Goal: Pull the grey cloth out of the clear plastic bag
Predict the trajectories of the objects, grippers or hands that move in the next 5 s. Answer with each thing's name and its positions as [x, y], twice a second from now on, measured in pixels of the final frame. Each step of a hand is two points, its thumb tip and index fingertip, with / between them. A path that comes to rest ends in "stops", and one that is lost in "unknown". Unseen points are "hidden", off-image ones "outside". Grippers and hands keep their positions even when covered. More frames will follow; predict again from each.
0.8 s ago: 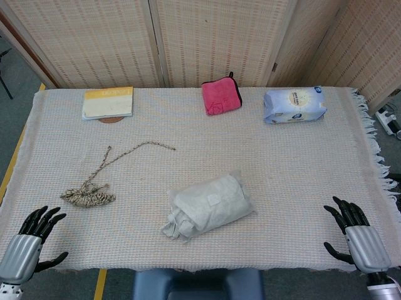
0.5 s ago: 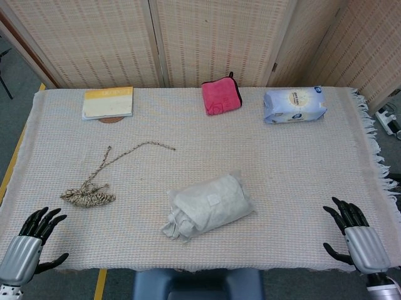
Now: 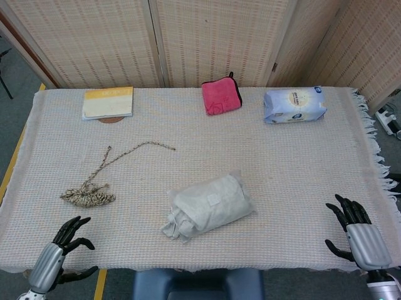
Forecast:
left robot hand: [98, 268]/[94, 249] [131, 261]/[128, 246] [151, 253]/[150, 242] [167, 249]/[165, 238] [175, 246]/[171, 236] [177, 240]/[172, 233] [172, 236]/[168, 231] [170, 235]/[166, 232] [170, 236]/[166, 234] stops
right robot hand: [326, 240]/[326, 204] [325, 237]/[326, 201] [324, 235]/[325, 200] [325, 234]/[327, 199] [327, 233]/[329, 198] [327, 233]/[329, 198] [326, 234]/[328, 199] [325, 235]/[327, 199] [318, 235]/[319, 201] [305, 233]/[304, 205] [283, 226]/[282, 208]

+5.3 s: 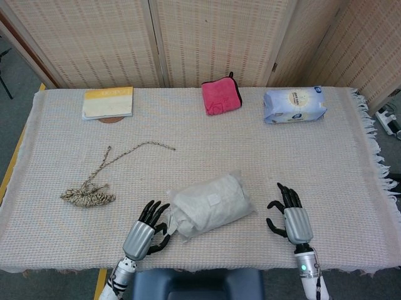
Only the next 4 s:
grey cloth: [207, 206] [207, 206] [207, 206] [208, 206] [211, 207] [199, 208] [180, 209] stops
clear plastic bag: [212, 204] [212, 204] [212, 204] [212, 204] [224, 202] [246, 195] [268, 188] [273, 190] [274, 191]
left robot hand: [169, 235]/[165, 234] [167, 233]/[164, 232] [167, 232]/[163, 231] [165, 230]/[161, 229] [150, 221]/[145, 220] [125, 211]/[119, 210] [103, 203]/[97, 202] [101, 208]/[96, 198] [82, 229]/[76, 186]
right robot hand: [267, 219]/[268, 208] [256, 216]/[256, 208] [254, 211]/[254, 208] [255, 209]/[256, 207] [269, 203]/[270, 201] [293, 196]/[294, 194] [317, 192]/[318, 188] [327, 198]/[329, 183] [339, 217]/[351, 176]

